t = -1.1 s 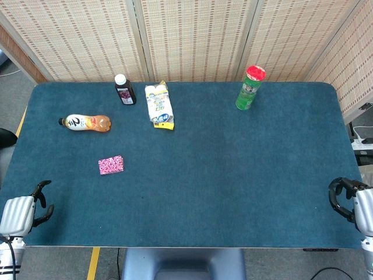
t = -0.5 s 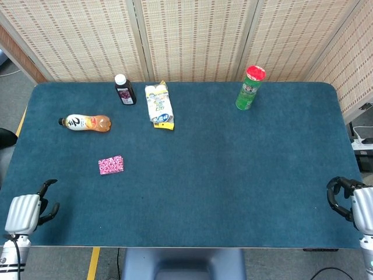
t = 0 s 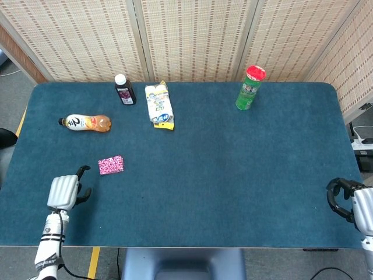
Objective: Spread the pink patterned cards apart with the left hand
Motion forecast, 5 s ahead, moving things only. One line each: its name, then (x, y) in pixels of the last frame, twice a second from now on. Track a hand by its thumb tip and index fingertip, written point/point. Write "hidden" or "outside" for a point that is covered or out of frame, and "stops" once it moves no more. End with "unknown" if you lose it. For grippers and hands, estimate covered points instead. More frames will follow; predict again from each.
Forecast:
pink patterned card: (111, 165) (111, 165) (111, 165) (111, 165) (111, 165) (111, 165) (110, 164) (105, 165) (86, 172) (67, 183) (68, 183)
left robot hand: (90, 188)/(90, 167) (116, 180)/(113, 158) (114, 177)/(110, 156) (113, 175)/(110, 154) (113, 174)/(110, 154) (114, 173)/(111, 154) (113, 172)/(110, 154) (107, 174)/(104, 155) (87, 181)/(85, 163) (70, 191)/(67, 172) (77, 189)/(73, 163)

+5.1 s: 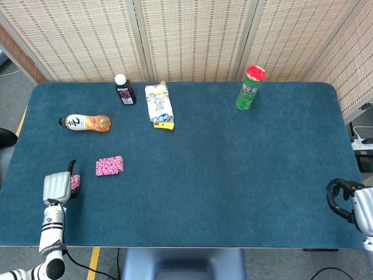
pink patterned card: (107, 167) (107, 167) (107, 167) (108, 167) (109, 166) (109, 166) (110, 166) (112, 167) (112, 167) (101, 176) (81, 194)
left robot hand: (78, 188)/(75, 161) (100, 179)/(100, 155) (107, 176)/(108, 155) (109, 175)/(111, 155) (111, 175)/(113, 152) (111, 175)/(114, 151) (111, 175)/(114, 154) (112, 176)/(114, 156) (112, 176)/(114, 157) (100, 186)/(102, 167) (80, 204)/(81, 184)

